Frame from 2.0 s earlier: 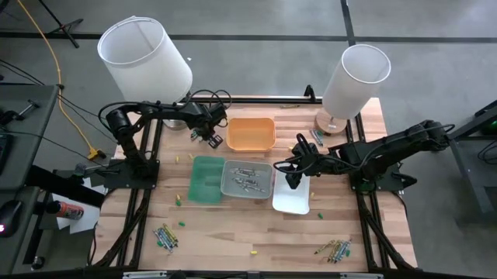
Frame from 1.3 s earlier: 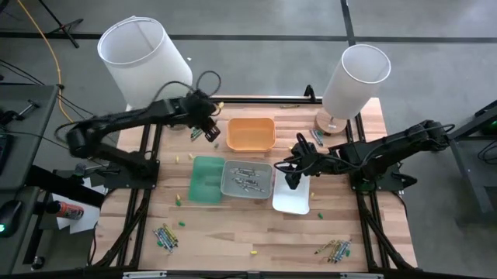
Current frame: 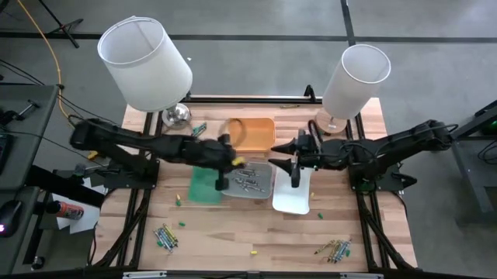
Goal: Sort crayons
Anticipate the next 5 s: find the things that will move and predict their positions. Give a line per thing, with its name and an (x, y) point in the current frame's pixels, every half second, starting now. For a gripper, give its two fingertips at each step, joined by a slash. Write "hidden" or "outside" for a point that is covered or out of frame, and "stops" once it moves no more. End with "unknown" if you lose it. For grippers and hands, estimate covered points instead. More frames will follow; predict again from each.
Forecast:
gray crayon: (248, 166) (248, 171) (248, 177) (248, 181) stops
robot's left gripper: (244, 167)/(244, 167) (247, 179)/(247, 179) (242, 174)/(242, 180) (229, 153)/(230, 159) (218, 145)/(219, 152) stops
robot's right gripper: (269, 159)/(272, 149) (277, 148)/(280, 139) (277, 149)/(280, 139) (277, 149)/(280, 139) (277, 149)/(280, 139) (284, 140)/(290, 136) (310, 136)/(319, 134) (308, 139)/(316, 136) stops

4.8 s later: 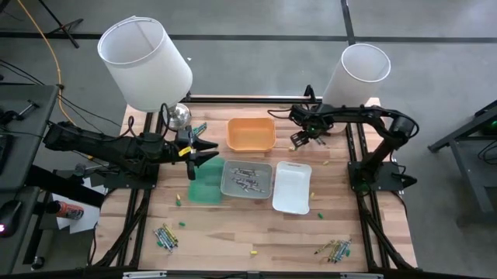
blue crayon: (316, 138) (313, 138) (311, 138) hidden (274, 139) (272, 139) hidden hidden hidden hidden (254, 141)
robot's right gripper: (305, 140)/(312, 136) (307, 139)/(315, 135) (307, 144)/(312, 141) (308, 146)/(308, 145) (287, 137)/(287, 137) (271, 139)/(271, 139) (255, 131)/(255, 131) (251, 138)/(251, 138) (250, 142)/(251, 140) (249, 139)/(253, 135) (250, 125)/(254, 118)

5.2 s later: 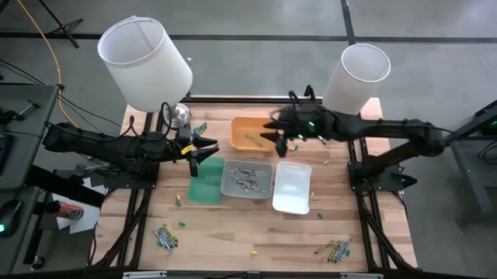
blue crayon: (162, 239) (162, 239) (162, 239) (162, 239) hidden hidden hidden hidden hidden hidden (238, 142)
robot's left gripper: (217, 142)/(219, 149) (217, 142)/(219, 149) (217, 143)/(219, 149) (186, 205)/(183, 212) (155, 236)/(150, 243) (155, 229)/(150, 235) (156, 230)/(151, 236) (155, 232)/(155, 233) (152, 233)/(152, 233) (213, 184)/(213, 184) (237, 142)/(237, 142)
robot's right gripper: (261, 134)/(264, 127) (272, 157)/(274, 150) stops

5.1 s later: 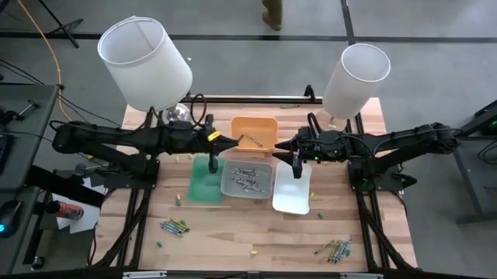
blue crayon: (238, 142) (253, 131) stops
robot's left gripper: (238, 143)/(238, 143) (249, 131)/(249, 131) (246, 140)/(246, 140) (245, 140)/(245, 140) (245, 127)/(246, 135) (240, 135)/(242, 142) (228, 142)/(229, 150) stops
robot's right gripper: (273, 154)/(275, 147) (273, 151)/(275, 144) (273, 151)/(276, 144) (273, 151)/(276, 144) (273, 151)/(276, 144) (273, 151)/(276, 144) (273, 150)/(275, 143) (273, 150)/(275, 143) (276, 172)/(274, 166) (320, 225)/(327, 221) (345, 250)/(354, 247)

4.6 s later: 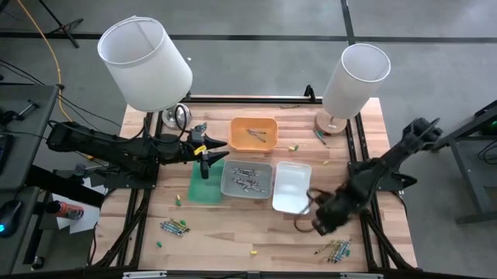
blue crayon: (341, 251) (341, 251) (342, 251) (344, 252) (347, 252) (353, 250) (355, 249) hidden (261, 159) (257, 144) (255, 140)
robot's right gripper: (328, 232)/(335, 228) (347, 251)/(355, 247) (348, 249)/(355, 244) (345, 246)/(352, 241) (346, 244)/(353, 239) (350, 241)/(351, 240) (349, 242)/(349, 242) (314, 225)/(314, 225) (266, 150)/(266, 150) (267, 139)/(267, 139) (257, 136)/(257, 136)

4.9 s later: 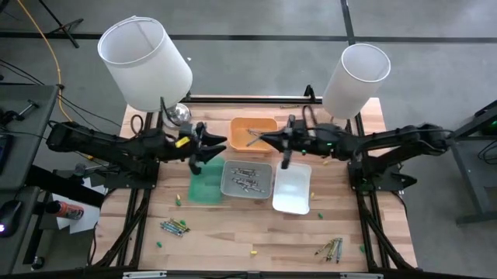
blue crayon: (255, 140) hidden (241, 141) stops
robot's left gripper: (227, 140)/(226, 147) (219, 133)/(217, 141) (219, 133)/(217, 141) (219, 134)/(217, 142) (222, 137)/(220, 145) (222, 137)/(221, 145) (222, 138)/(222, 146) (223, 138)/(222, 146) (223, 138)/(222, 146) stops
robot's right gripper: (261, 135)/(261, 135) (250, 128)/(250, 128) (250, 137)/(250, 136) (248, 136)/(252, 129) (260, 149)/(263, 139) (270, 159)/(271, 152) (269, 157)/(270, 149) (273, 178)/(271, 174) (319, 241)/(323, 234) (325, 249)/(323, 238) (323, 252)/(322, 241)

